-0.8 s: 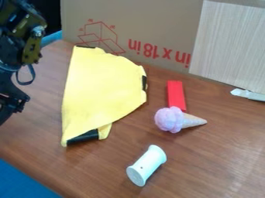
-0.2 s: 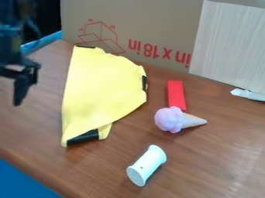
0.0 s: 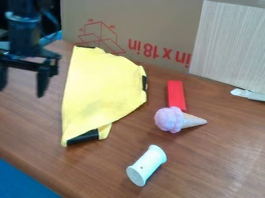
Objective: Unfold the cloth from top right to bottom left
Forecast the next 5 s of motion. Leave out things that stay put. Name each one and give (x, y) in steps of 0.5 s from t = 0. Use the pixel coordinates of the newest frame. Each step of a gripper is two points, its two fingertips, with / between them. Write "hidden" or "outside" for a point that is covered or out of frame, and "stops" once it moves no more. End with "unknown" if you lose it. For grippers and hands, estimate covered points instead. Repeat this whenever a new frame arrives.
yellow cloth with black tape: (100, 92) (100, 92) (100, 92) (100, 92) (100, 92) (100, 92) (100, 92) (100, 92) (98, 92) (96, 92) (84, 93)
black robot gripper: (0, 91)/(40, 97) (50, 86)/(85, 90) (91, 79)/(122, 82) (108, 74)/(137, 77) (118, 75)/(145, 76) (125, 81)/(152, 83) (133, 86)/(153, 88) (139, 89)/(147, 90) (115, 87)/(120, 87) (83, 83)/(88, 83) (44, 84)/(49, 84)

